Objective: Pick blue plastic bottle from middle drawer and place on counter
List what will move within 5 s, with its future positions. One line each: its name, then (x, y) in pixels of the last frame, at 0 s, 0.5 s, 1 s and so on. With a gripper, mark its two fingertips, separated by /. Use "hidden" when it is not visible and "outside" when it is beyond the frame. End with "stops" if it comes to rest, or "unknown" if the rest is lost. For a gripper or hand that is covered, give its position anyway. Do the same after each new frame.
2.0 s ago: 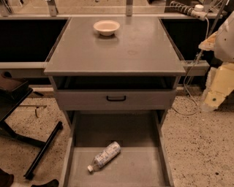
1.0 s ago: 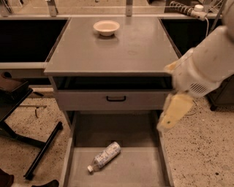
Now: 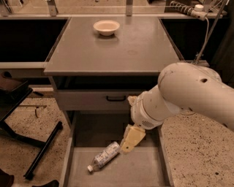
robot gripper with yellow fingers: (122, 152)/(128, 98) (119, 154)/(125, 101) (109, 159)/(118, 111) (100, 162)/(109, 118) (96, 159)/(105, 118) (97, 159)/(104, 119) (99, 161)/(105, 123) (101, 163)/(103, 127) (102, 166)/(102, 130) (103, 169)/(102, 133) (104, 169)/(103, 135)

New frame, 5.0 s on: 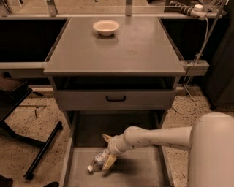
clear plastic bottle with blue label: (105, 157) (105, 157) (103, 153) (102, 153) (101, 153) (99, 140) (99, 122) (100, 112) (99, 89) (94, 61) (90, 37)
robot gripper with yellow fingers: (104, 169)/(103, 135) (102, 168)/(102, 137) (101, 162)/(100, 142) (100, 160)/(100, 144) (99, 159)/(99, 144) (97, 147)/(97, 131) (95, 129)/(97, 111) (96, 119)/(98, 101) (94, 96)/(96, 77) (89, 69)/(90, 48) (84, 45)/(84, 24)

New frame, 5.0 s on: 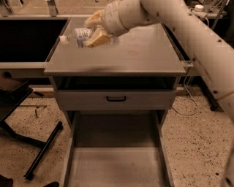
clear plastic bottle with blue label: (90, 37) (81, 34) (79, 33) (79, 35) (82, 38) (85, 43) (87, 48) (87, 49) stops
robot gripper with yellow fingers: (84, 45)/(84, 24) (76, 42)/(75, 21) (74, 41)/(73, 22) (75, 42)/(74, 23) (78, 45)/(78, 27) (81, 49)/(81, 33) (82, 53)/(83, 38) (82, 55)/(83, 39) (83, 56)/(83, 41) (84, 59)/(85, 35) (86, 62)/(87, 29)

